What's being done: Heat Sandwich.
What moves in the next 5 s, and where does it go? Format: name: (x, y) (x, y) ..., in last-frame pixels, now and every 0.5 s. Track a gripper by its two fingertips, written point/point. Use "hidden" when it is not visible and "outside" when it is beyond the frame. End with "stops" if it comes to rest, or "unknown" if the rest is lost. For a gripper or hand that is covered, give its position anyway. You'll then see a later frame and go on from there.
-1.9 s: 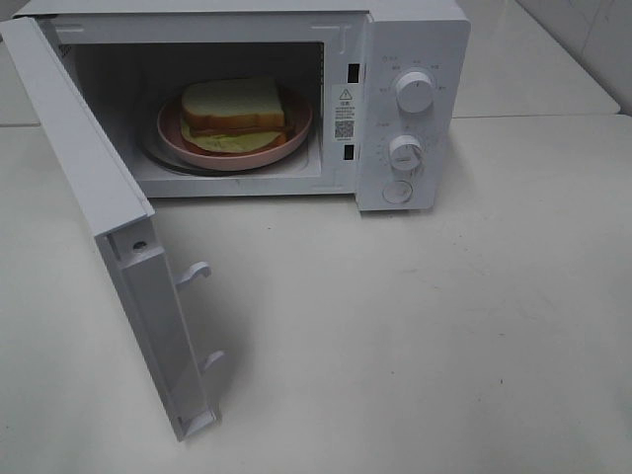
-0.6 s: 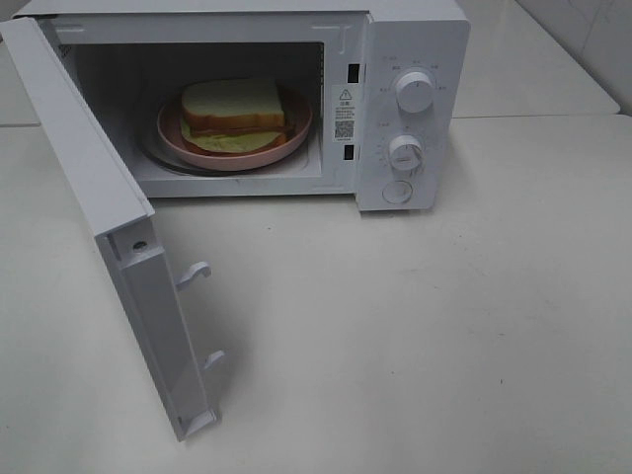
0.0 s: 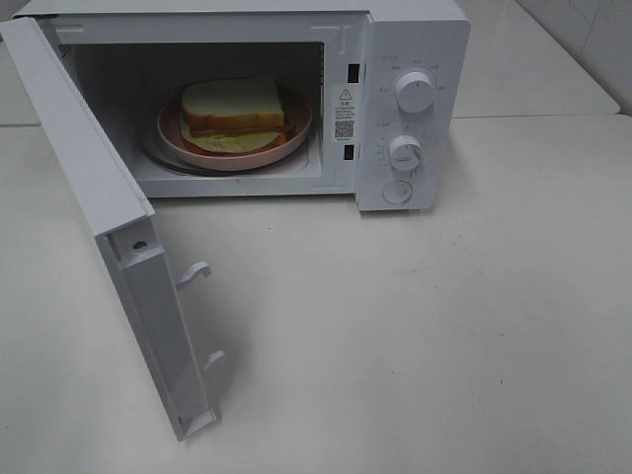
white microwave door: (109, 212) (109, 212) (109, 212) (109, 212) (109, 212) (111, 211) (116, 208) (121, 205) (140, 187) (170, 157) (200, 127)
left gripper: outside outside outside outside outside outside outside (55, 149)/(60, 158) (95, 139)/(100, 147) (160, 121)/(166, 128) (225, 104)/(232, 110)

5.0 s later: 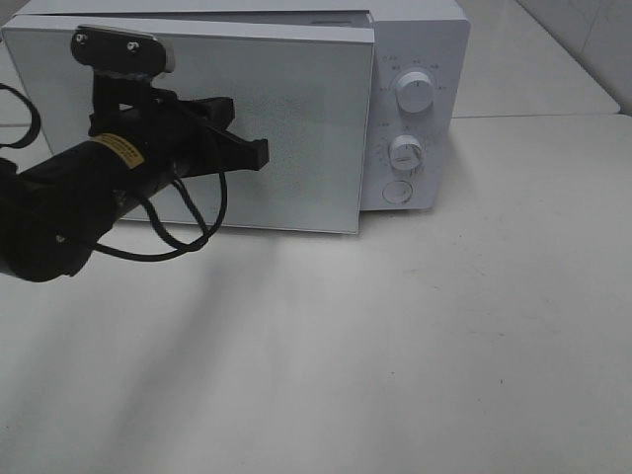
left gripper: (225, 104)/(232, 110) (256, 102)/(263, 108) (287, 100)/(294, 105) (306, 117)/(313, 121) (274, 208)/(284, 206) (243, 299)/(256, 291) (163, 303)/(176, 293) outside outside outside outside

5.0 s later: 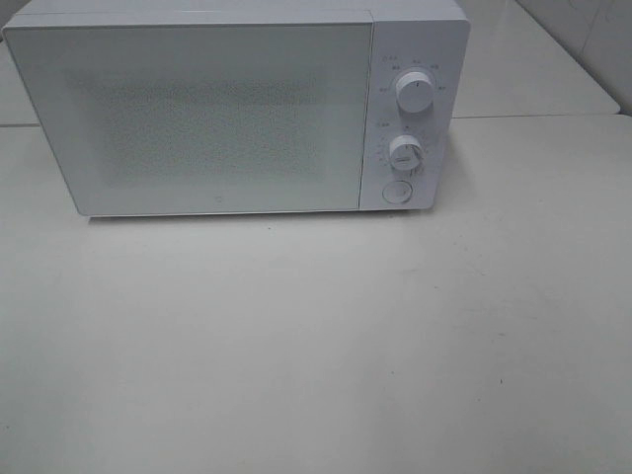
right gripper: outside outside outside outside outside outside outside (611, 96)/(617, 85) (563, 114)/(572, 104) (489, 133)/(508, 127) (436, 142)/(471, 139)

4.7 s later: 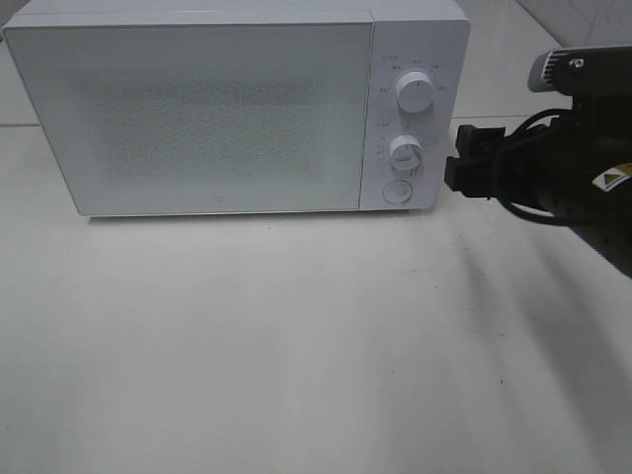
right gripper: (460, 137)/(486, 134) (420, 145)/(461, 143) (380, 154)/(436, 151) (368, 155)/(430, 153) (380, 153)/(427, 152) (387, 153)/(423, 153) (388, 152)/(422, 154) (390, 150)/(420, 156) (394, 145)/(416, 161) (398, 140)/(413, 167) (406, 138)/(405, 169)

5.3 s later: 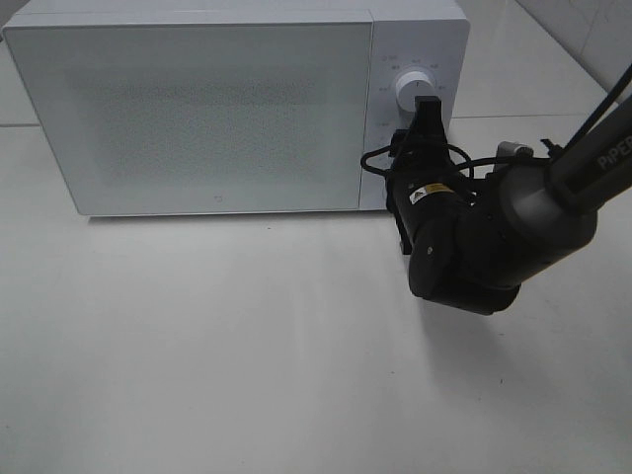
right gripper: (410, 138)/(401, 169) (410, 138)/(401, 169) (409, 125)/(399, 185) (412, 129)/(417, 194) (392, 174)/(413, 195) (387, 225)/(400, 204) (422, 244)/(427, 226) (493, 257)/(490, 237) (588, 266)/(578, 241) outside outside

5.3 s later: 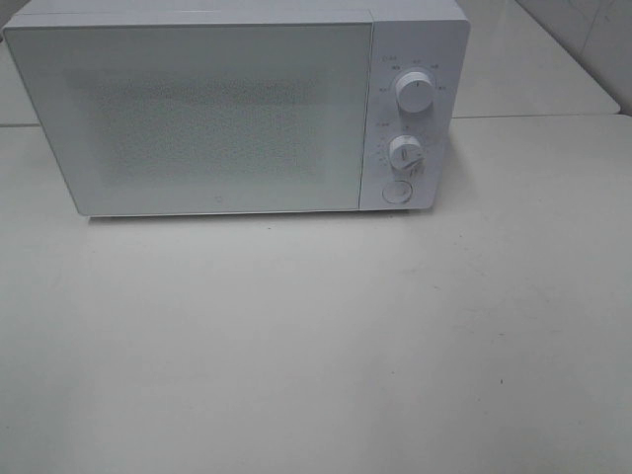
right gripper: outside outside outside outside outside outside (562, 98)/(569, 85) (506, 104)/(515, 94) (431, 134)/(441, 128) (394, 190)/(405, 186) (385, 205)/(396, 203)

